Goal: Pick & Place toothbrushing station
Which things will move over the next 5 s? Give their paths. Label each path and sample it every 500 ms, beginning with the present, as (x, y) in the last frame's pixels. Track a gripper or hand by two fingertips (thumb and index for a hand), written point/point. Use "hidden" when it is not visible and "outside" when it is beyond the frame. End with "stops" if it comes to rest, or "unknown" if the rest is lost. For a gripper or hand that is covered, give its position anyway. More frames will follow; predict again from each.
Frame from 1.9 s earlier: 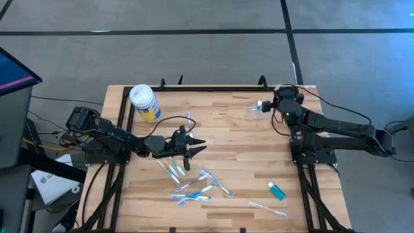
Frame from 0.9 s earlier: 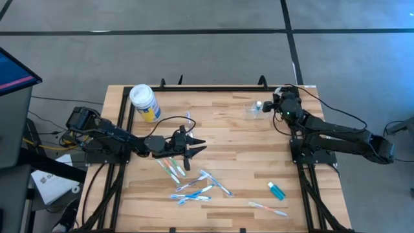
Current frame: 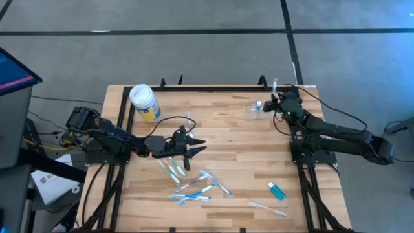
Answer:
blue and white toothbrush: (216, 183) (216, 183) (216, 183) (216, 183) (216, 183) (216, 183) (216, 184) (217, 184) (217, 184) (218, 182) (218, 174)
robot's left gripper: (206, 142)/(206, 147) (205, 143)/(206, 147) (203, 155)/(203, 159) (201, 165)/(200, 170) (201, 165)/(200, 170) (200, 168)/(200, 172) (201, 169)/(200, 173) (205, 168)/(204, 177) (205, 168)/(203, 176) (203, 170)/(202, 174) (202, 171)/(202, 172)
robot's right gripper: (272, 94)/(278, 93) (263, 99)/(268, 96) (247, 122)/(249, 118) (238, 142)/(239, 137) (224, 165)/(224, 160) (221, 168)/(221, 163) stops

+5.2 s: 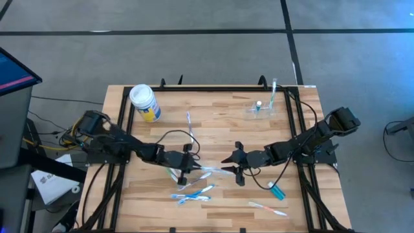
blue and white toothbrush: (217, 170) (217, 168) (217, 165) (217, 164) (216, 165) (215, 168) (215, 166) (223, 153) (236, 135) (246, 118) (259, 105)
robot's left gripper: (201, 167)/(201, 167) (199, 164)/(199, 164) (202, 163)/(202, 164) (202, 163)/(202, 164) (201, 164)/(201, 165) (202, 162)/(201, 166) (196, 157)/(196, 161) stops
robot's right gripper: (221, 168)/(221, 163) (217, 166)/(217, 161) (218, 166)/(218, 161) (219, 169)/(219, 164) (215, 167)/(215, 166) (213, 168)/(213, 167) (214, 167)/(214, 166) (223, 154)/(224, 154) (235, 132)/(235, 132) (244, 117)/(244, 117) (259, 104)/(259, 103)

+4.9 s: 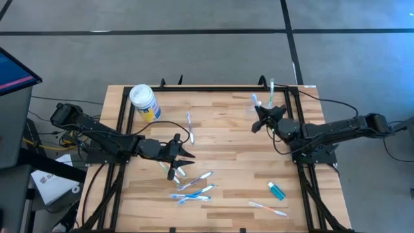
blue and white toothbrush: (257, 107) (268, 98) (274, 93) (277, 90) (275, 89) (274, 89) (273, 89) (272, 93) (271, 96) stops
robot's right gripper: (256, 106)/(257, 105) (267, 98)/(268, 97) (275, 92)/(276, 92) (277, 88)/(277, 88) (275, 86)/(275, 86) (273, 86)/(274, 86) (273, 86)/(274, 86) (270, 88)/(274, 87) (268, 89)/(274, 88) stops

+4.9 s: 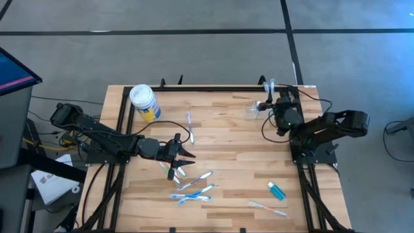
robot's left gripper: (196, 157)/(195, 162) (196, 151)/(196, 155) (197, 142)/(199, 145) (194, 129)/(197, 130) (193, 131)/(195, 131) (192, 131)/(195, 132) (191, 131)/(196, 133) (190, 137)/(195, 138) (188, 138)/(193, 139) (192, 139)/(195, 140) (192, 139)/(192, 139)
robot's right gripper: (269, 90)/(278, 89) (254, 100)/(262, 96) (236, 114)/(243, 108) (234, 116)/(240, 110) stops

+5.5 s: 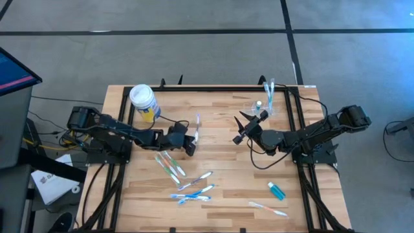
lavender and white toothbrush: (197, 131) (199, 136) (199, 137) (199, 137) (199, 137) (199, 137) (200, 137) (203, 133) (209, 133) (211, 136) (211, 139)
human hand: outside outside outside outside outside outside outside outside outside (314, 21)/(309, 23) (373, 97)/(369, 101)
robot's left gripper: (194, 138)/(194, 138) (195, 140)/(195, 140) (194, 134)/(197, 136) (197, 130)/(201, 133) (198, 130)/(203, 132) (197, 131)/(202, 134) (200, 133)/(202, 134) (204, 130)/(204, 130) (210, 130)/(210, 130) (212, 134)/(212, 134) (213, 137)/(213, 137)
robot's right gripper: (235, 116)/(239, 112) (231, 119)/(235, 115) (231, 119)/(235, 114) (231, 118)/(235, 114) (231, 118)/(235, 114) (231, 118)/(235, 114) (231, 118)/(235, 114) (230, 120)/(234, 115) (223, 129)/(225, 124) (222, 136)/(223, 130) (222, 138)/(223, 132)

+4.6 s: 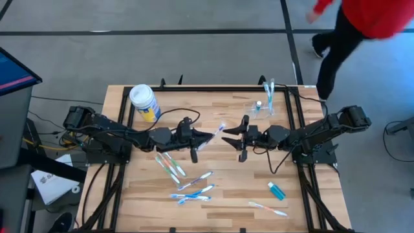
lavender and white toothbrush: (211, 137) (212, 139) (215, 142) (215, 142) (215, 142) (224, 135) (238, 119) (251, 110) (264, 102) (277, 95) (279, 96)
human hand: (314, 21)/(309, 23) (395, 124)/(390, 129) (367, 172)/(359, 173) outside outside outside outside outside outside outside outside
robot's left gripper: (212, 134)/(212, 134) (213, 137)/(213, 137) (217, 139)/(217, 139) (217, 139)/(217, 139) (216, 138)/(216, 139) (211, 137)/(211, 140) (210, 145)/(210, 148) (209, 150)/(209, 153) stops
robot's right gripper: (222, 137)/(223, 131) (222, 138)/(223, 132) (222, 138)/(223, 133) (222, 138)/(222, 138) (222, 138)/(222, 138) (228, 131)/(228, 131) (242, 115)/(242, 115) (255, 103)/(255, 103) (269, 94)/(269, 94) (281, 91)/(281, 91) (283, 90)/(283, 90)

